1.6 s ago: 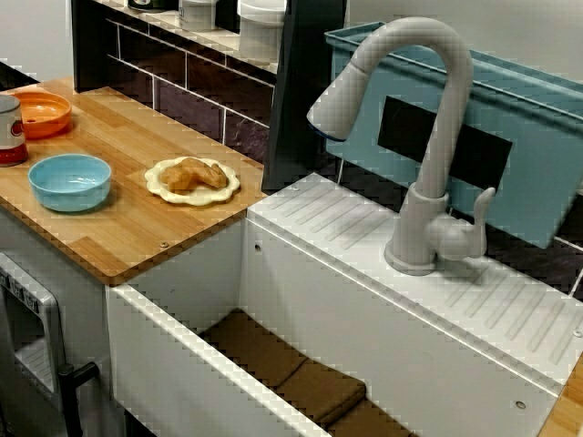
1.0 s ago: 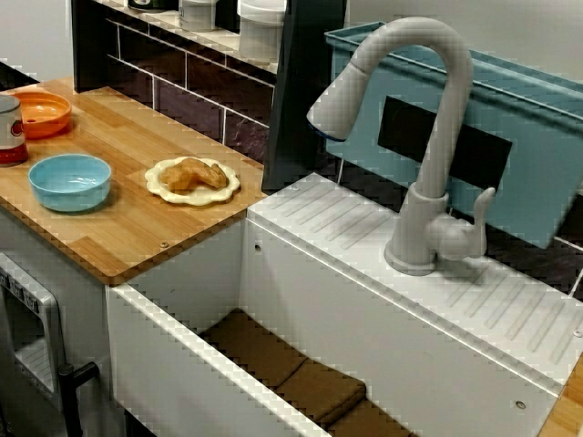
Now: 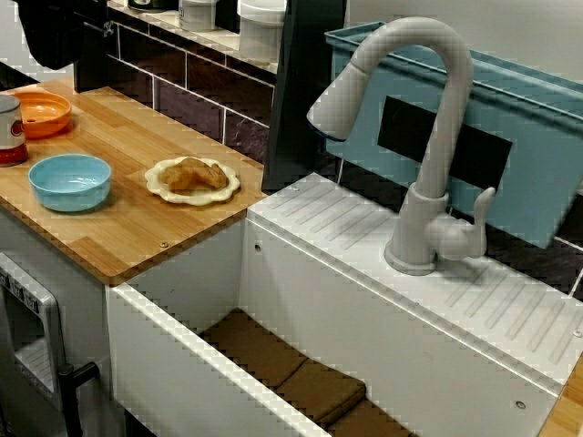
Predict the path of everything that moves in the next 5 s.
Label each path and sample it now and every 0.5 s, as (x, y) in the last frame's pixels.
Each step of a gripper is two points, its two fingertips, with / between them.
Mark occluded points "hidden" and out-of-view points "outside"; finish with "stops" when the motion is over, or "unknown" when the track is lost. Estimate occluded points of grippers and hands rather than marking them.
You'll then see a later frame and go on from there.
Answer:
black robot gripper: (50, 66)/(57, 68) (40, 83)/(47, 85) (29, 99)/(36, 102) (29, 99)/(36, 102) (31, 100)/(38, 103) (60, 131)/(68, 133) (74, 160)/(81, 163) (77, 166)/(84, 168) (72, 166)/(78, 168) (61, 176)/(69, 179) (71, 185)/(79, 188)

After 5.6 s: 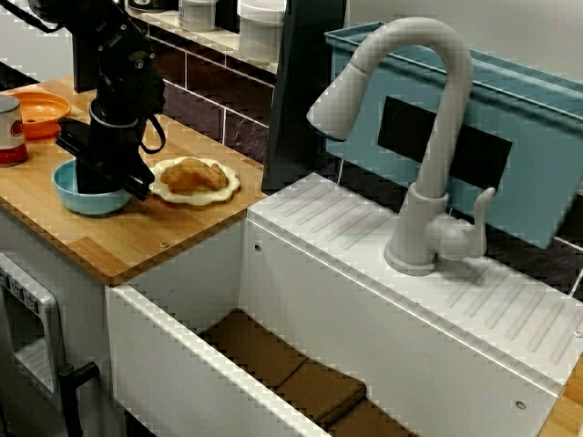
blue bowl: (93, 187) (101, 194) (109, 202) (112, 205) (112, 205) (112, 205) (112, 205) (112, 205) (112, 205) (116, 198) (121, 178)
black robot gripper: (87, 197)/(96, 200) (89, 194)/(97, 197) (90, 191)/(98, 194) (59, 162)/(82, 170) (7, 114)/(55, 132) (22, 130)/(69, 150) (37, 147)/(84, 168) (49, 164)/(96, 186) (48, 183)/(95, 205) (68, 195)/(96, 206) (78, 174)/(96, 178)

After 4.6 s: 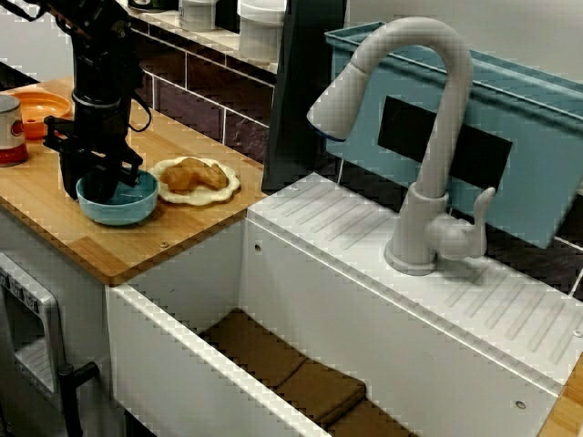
blue bowl: (118, 196) (122, 173) (116, 139) (109, 130) (103, 147) (101, 155) stops
black robot gripper: (73, 197)/(96, 204) (80, 168)/(96, 172) (76, 134)/(90, 138) (69, 124)/(83, 129) (64, 141)/(77, 147) (54, 141)/(84, 152) (53, 134)/(92, 150) (45, 122)/(88, 139) (34, 108)/(77, 123) (19, 93)/(63, 106) (5, 109)/(51, 124)

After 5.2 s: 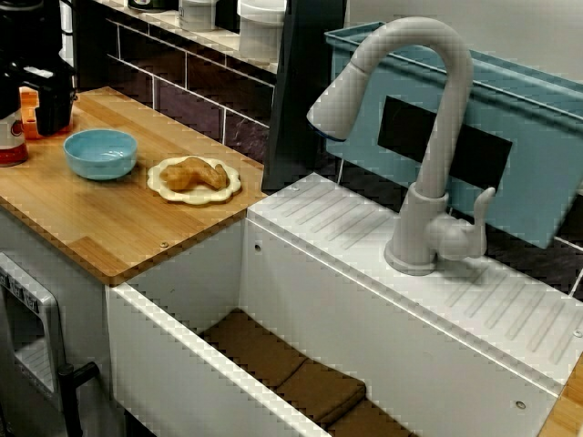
red and white can: (8, 131) (8, 131) (8, 131) (8, 131) (8, 131) (8, 131) (8, 131) (9, 130) (12, 127) (17, 125) (26, 119)
black robot gripper: (2, 118)/(46, 136) (0, 127)/(21, 145) (0, 130)/(9, 148) (0, 133)/(0, 150) outside outside outside outside outside (0, 134)/(1, 138) (2, 130)/(8, 133)

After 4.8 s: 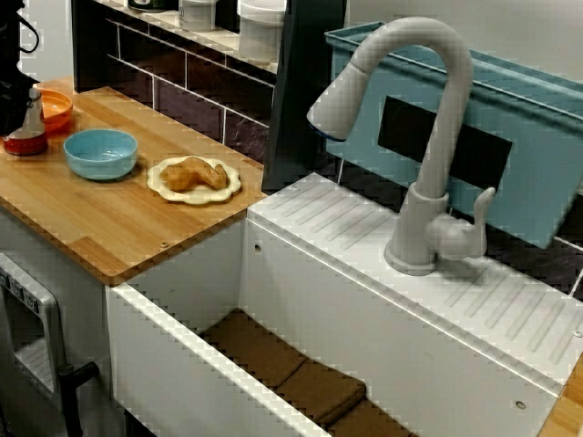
black robot gripper: (0, 133)/(5, 136) (5, 128)/(15, 132) (9, 129)/(36, 140) (12, 131)/(56, 149) (39, 133)/(86, 153) (72, 136)/(117, 156) (105, 138)/(149, 159) (134, 145)/(176, 163) (147, 147)/(186, 164) (146, 146)/(182, 161) (146, 153)/(179, 169)

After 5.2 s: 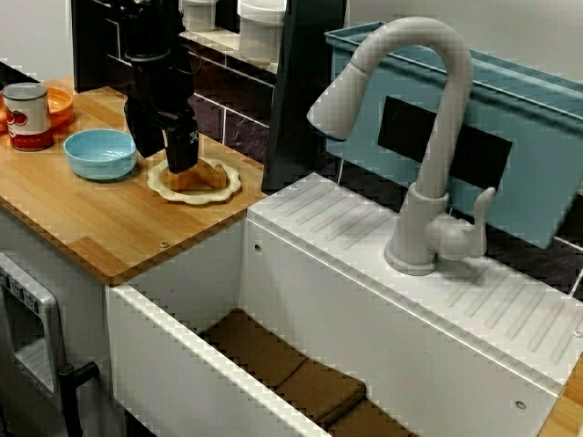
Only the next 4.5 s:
toy chicken piece: (193, 174) (193, 174) (193, 174) (193, 174) (193, 174) (194, 174) (187, 175) (171, 144) (157, 128) (135, 121)
black robot gripper: (147, 157)/(178, 173) (150, 171)/(181, 189) (151, 176)/(183, 194) (151, 177)/(183, 196) (152, 180)/(183, 196) (154, 182)/(179, 196) (148, 184)/(170, 196) (131, 158)/(155, 168) (117, 144)/(140, 153) (92, 137)/(117, 146)

